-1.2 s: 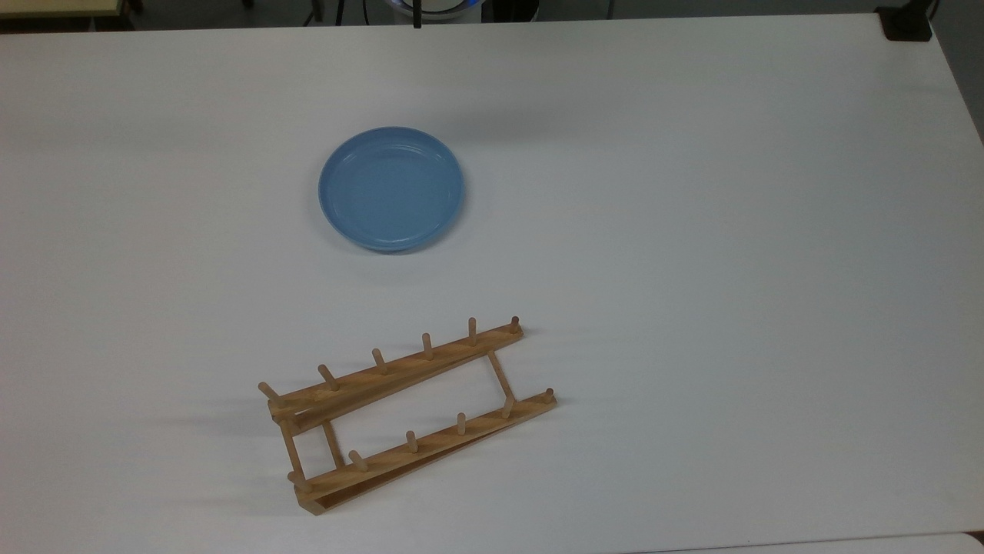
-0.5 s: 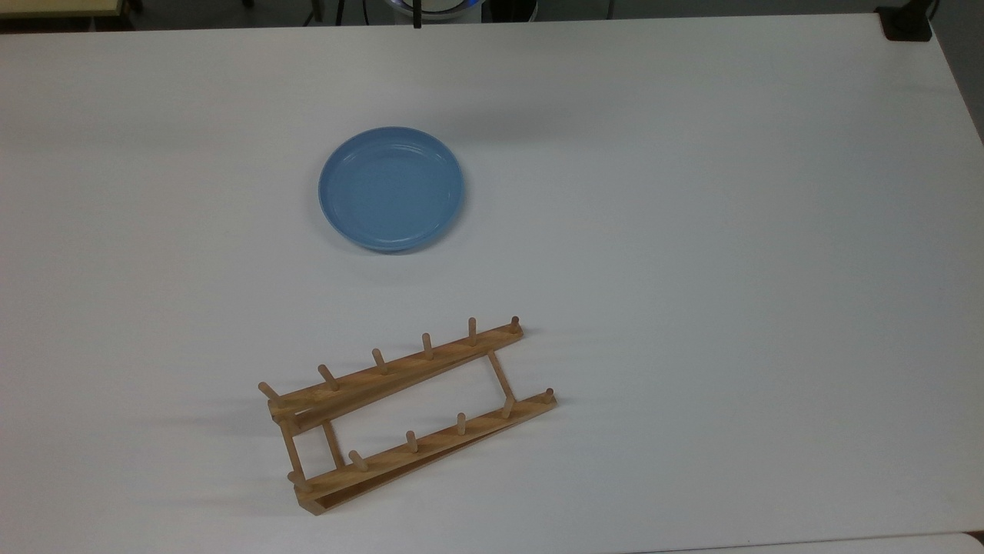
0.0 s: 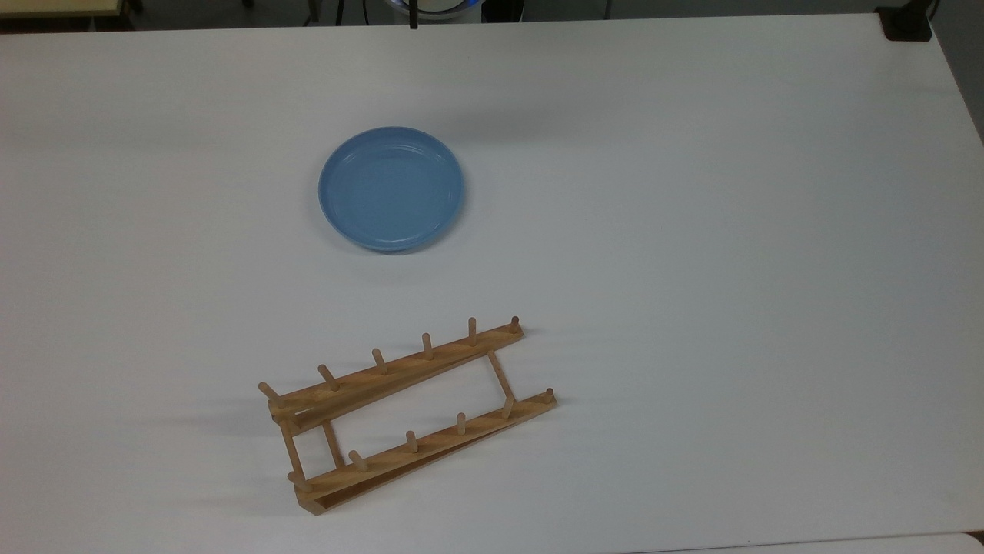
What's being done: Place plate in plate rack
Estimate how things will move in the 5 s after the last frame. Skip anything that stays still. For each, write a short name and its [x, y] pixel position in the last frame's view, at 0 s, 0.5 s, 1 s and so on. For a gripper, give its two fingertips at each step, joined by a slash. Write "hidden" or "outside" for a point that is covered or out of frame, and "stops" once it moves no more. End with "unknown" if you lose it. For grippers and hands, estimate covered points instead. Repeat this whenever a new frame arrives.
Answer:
blue plate: [391, 189] [391, 189] [391, 189] [391, 189] [391, 189] [391, 189] [391, 189] [391, 192] [390, 196] [378, 204] [348, 227]
gripper: [320, 17]/[410, 24] [292, 26]/[374, 9] [223, 51]/[294, 28] [246, 121]/[310, 107] [271, 151]/[326, 157] [301, 160]/[352, 169] [322, 168]/[351, 174] [331, 172]/[339, 174] [321, 177]/[324, 177] [316, 179]/[319, 179] [267, 192]/[270, 192]

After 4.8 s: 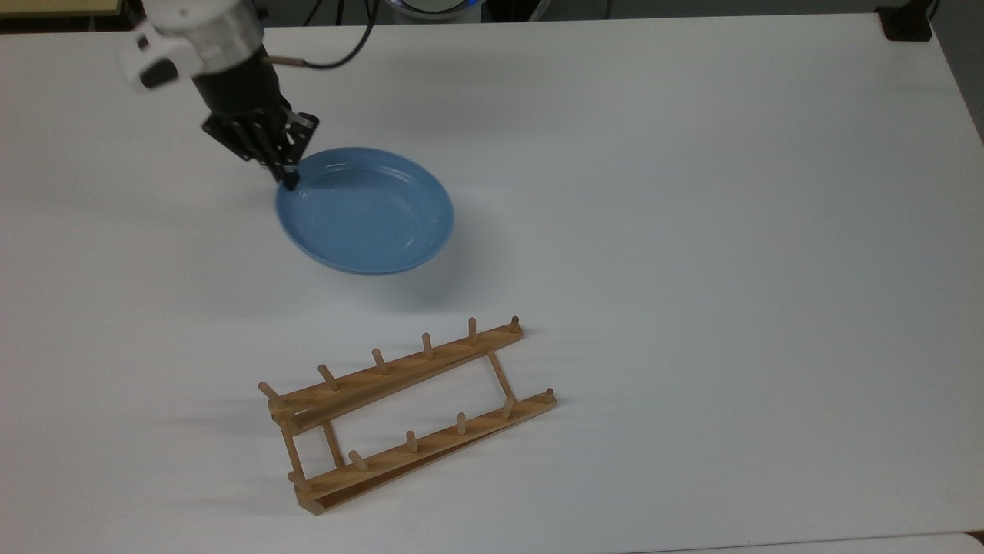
blue plate: [364, 211] [307, 249] [243, 273] [219, 310] [240, 374] [269, 395] [285, 404] stops
gripper: [289, 185]/[293, 185] [204, 208]/[208, 209] [156, 200]/[161, 202] [145, 224]/[149, 227] [178, 287]/[182, 291] [213, 310]/[217, 314] [217, 320]/[225, 326] [194, 289]/[256, 340] [172, 231]/[233, 291] [269, 96]/[319, 152] outside/[411, 45]

